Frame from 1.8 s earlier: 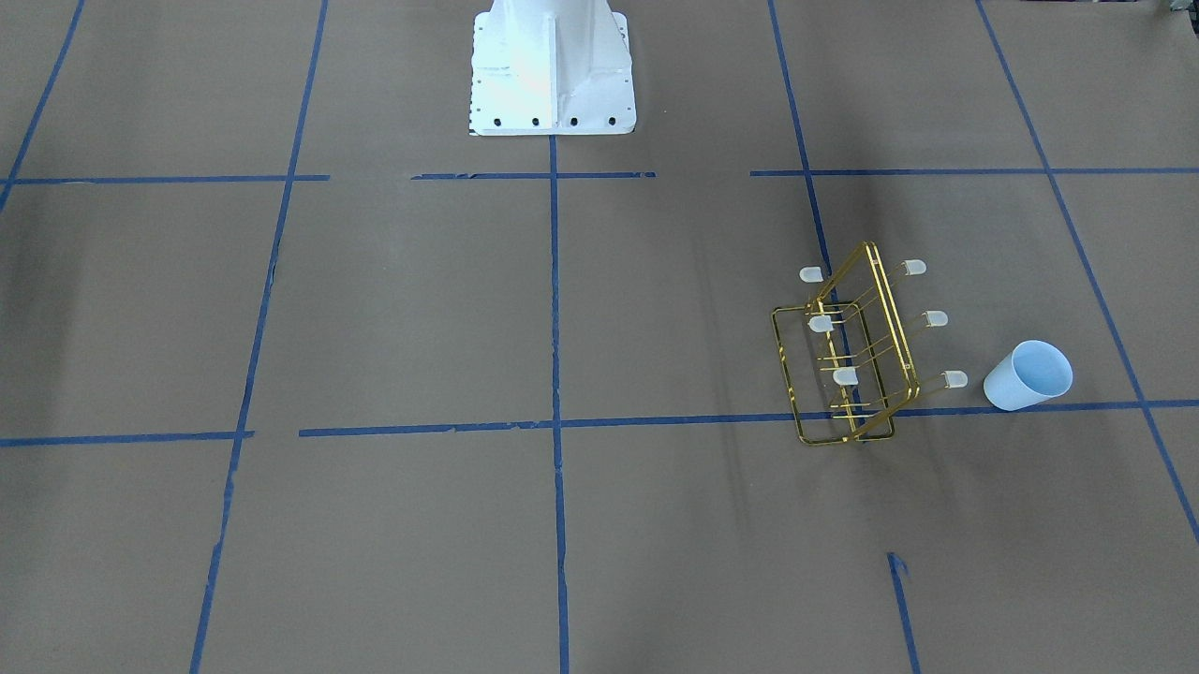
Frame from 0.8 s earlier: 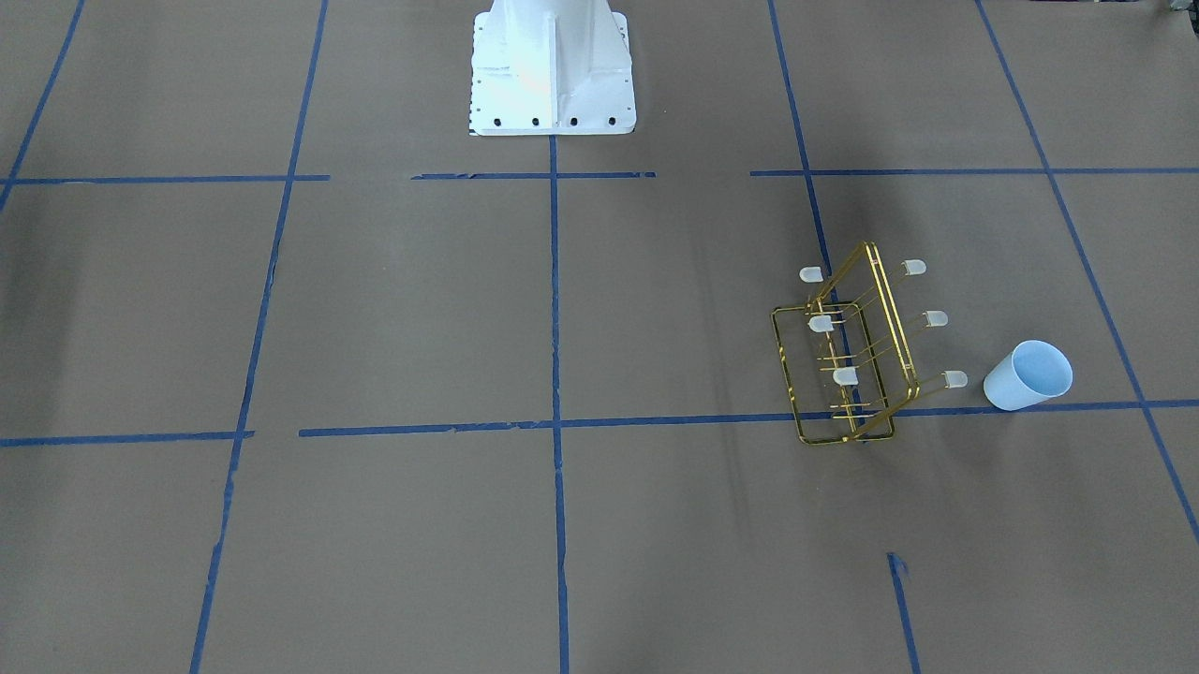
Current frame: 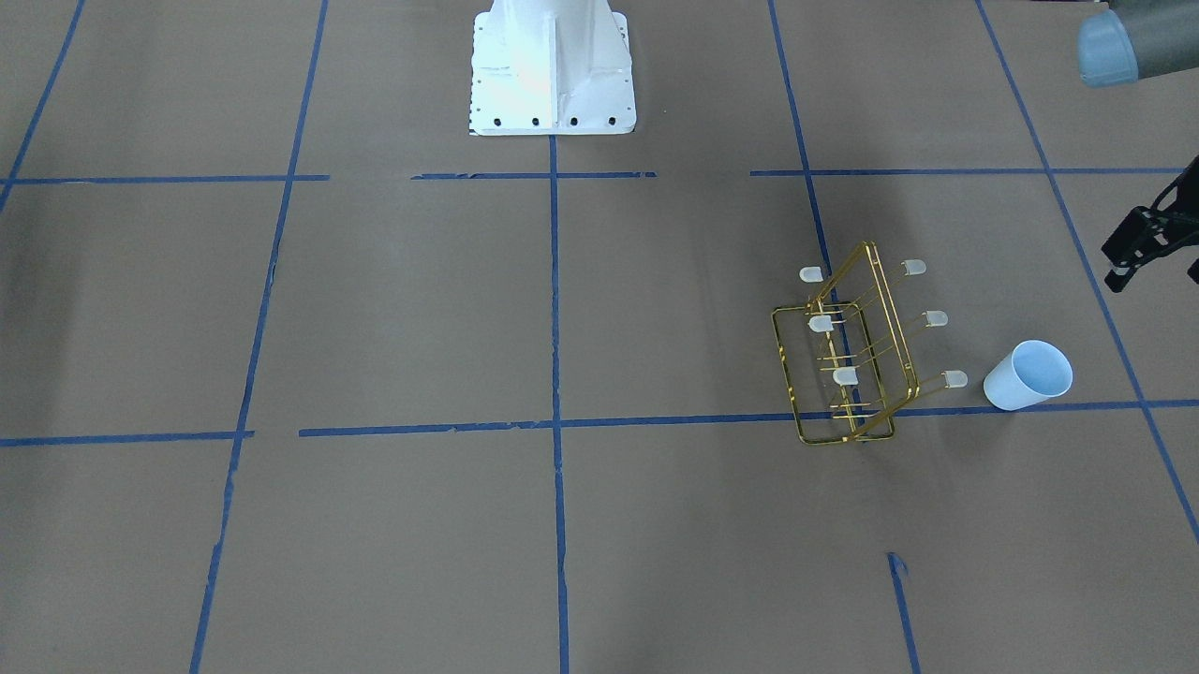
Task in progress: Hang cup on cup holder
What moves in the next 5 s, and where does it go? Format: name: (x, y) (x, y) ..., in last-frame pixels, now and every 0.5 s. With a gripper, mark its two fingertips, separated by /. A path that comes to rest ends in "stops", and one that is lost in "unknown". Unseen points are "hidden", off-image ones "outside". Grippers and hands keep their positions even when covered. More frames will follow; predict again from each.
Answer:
robot's left gripper: (1195, 279)/(1118, 287) (1136, 267)/(1065, 273) (1097, 287)/(1034, 303) (1079, 311)/(1019, 328) (1074, 339)/(1018, 357) (1080, 351)/(1023, 370) (1064, 358)/(1008, 377) (1055, 366)/(1000, 385) (1057, 372)/(1002, 393) (1044, 376)/(990, 397) (1046, 377)/(992, 398)

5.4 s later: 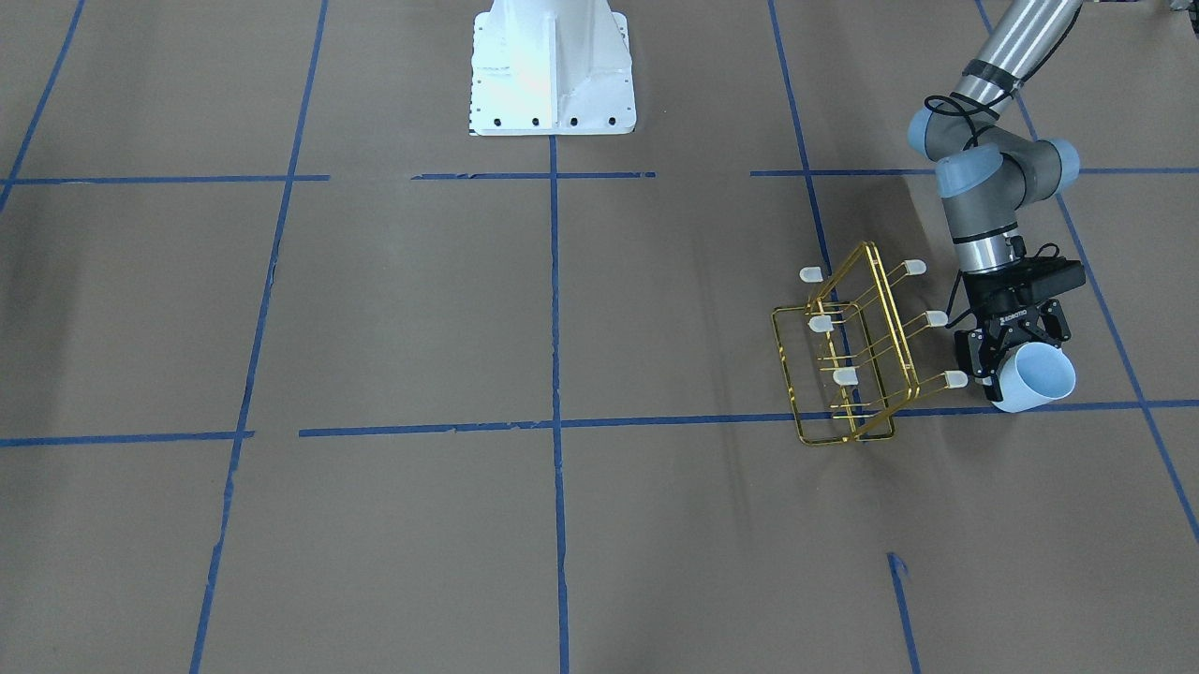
light blue cup: (1032, 376) (1039, 378) (1070, 352) (1091, 301) (1088, 244) (1069, 204) (1050, 181) (1031, 176) (1019, 178) (1012, 185) (992, 198)
robot's left gripper: (1053, 377)/(999, 399) (1049, 386)/(1009, 403) (1077, 379)/(1033, 393) (1097, 323)/(1052, 329) (1083, 265)/(1057, 255) (1044, 222)/(1064, 199) (1001, 203)/(1050, 185) (985, 191)/(1052, 183) (992, 182)/(1062, 179) (1001, 189)/(1065, 189) (967, 206)/(1027, 208)

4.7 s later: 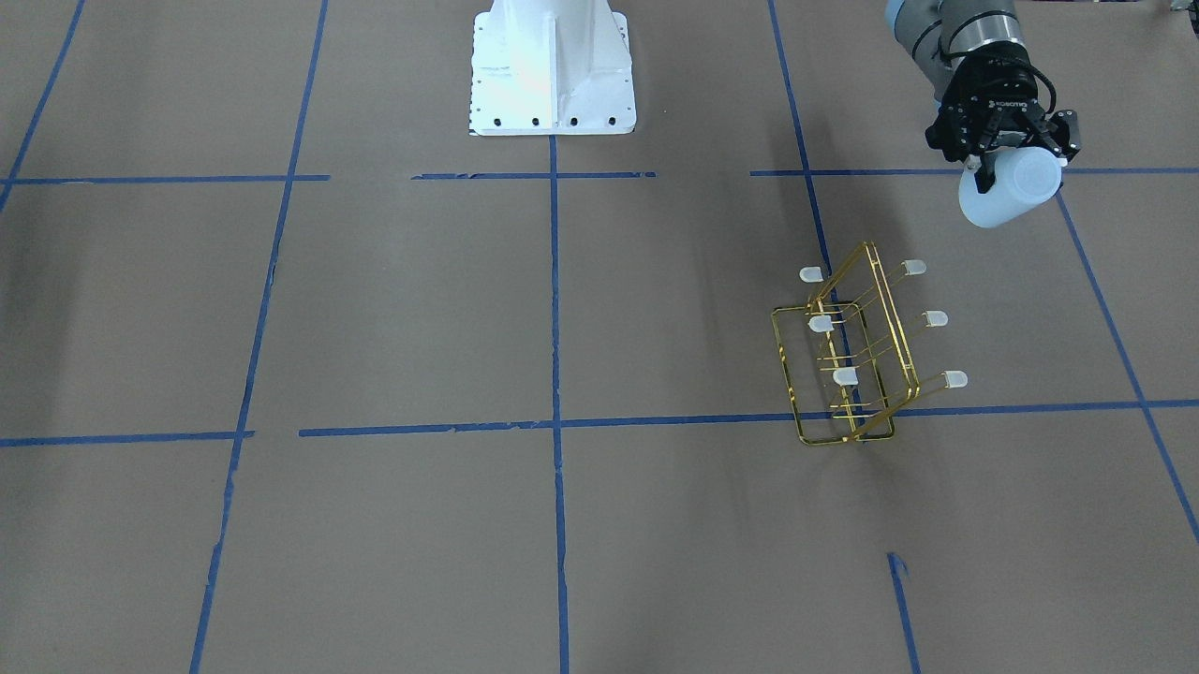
light blue cup: (1010, 187) (980, 205) (962, 218) (953, 227) (944, 237) (939, 247) (934, 257) (929, 266) stops
robot's left gripper: (992, 193)/(1053, 194) (959, 213)/(1018, 214) (938, 221)/(996, 223) (930, 225)/(989, 226) (926, 246)/(985, 246) (928, 264)/(988, 263) (912, 272)/(971, 272) (910, 277)/(969, 277) stops

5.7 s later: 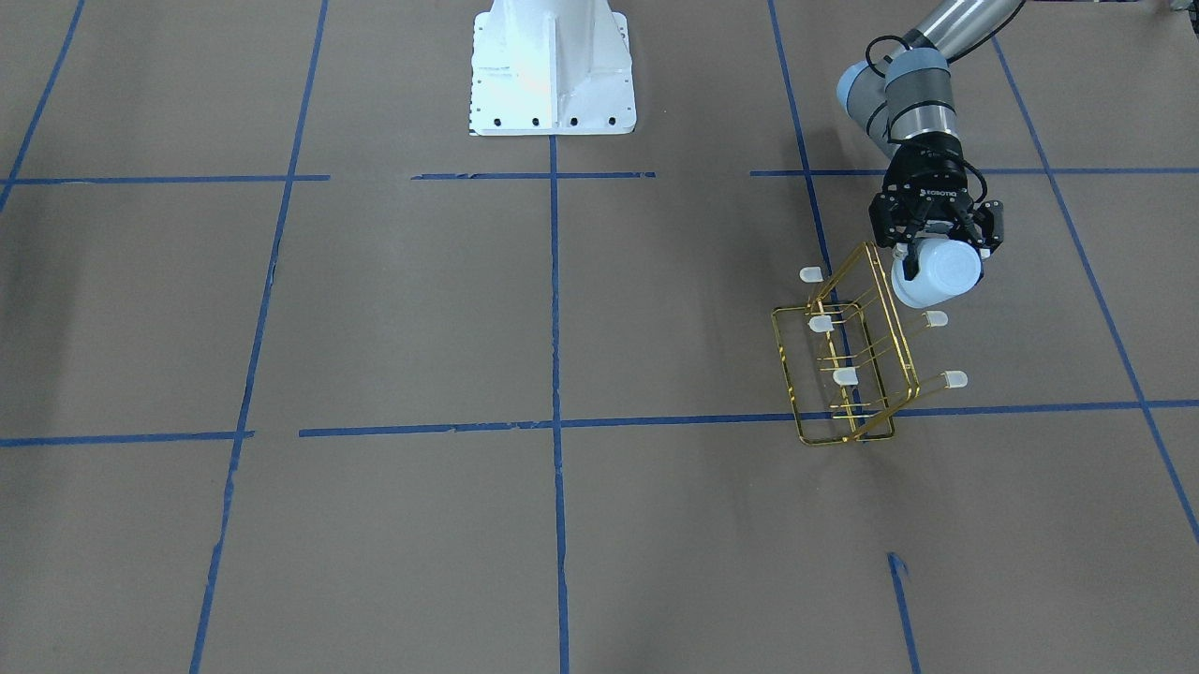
light blue cup: (935, 271) (924, 278) (913, 284) stops
robot's left gripper: (916, 281)/(974, 284) (909, 276)/(979, 280) (904, 267)/(986, 272) (941, 232)/(1040, 230) (996, 226)/(1091, 204) (1088, 255)/(1152, 228) (1172, 276)/(1182, 267) outside outside outside outside

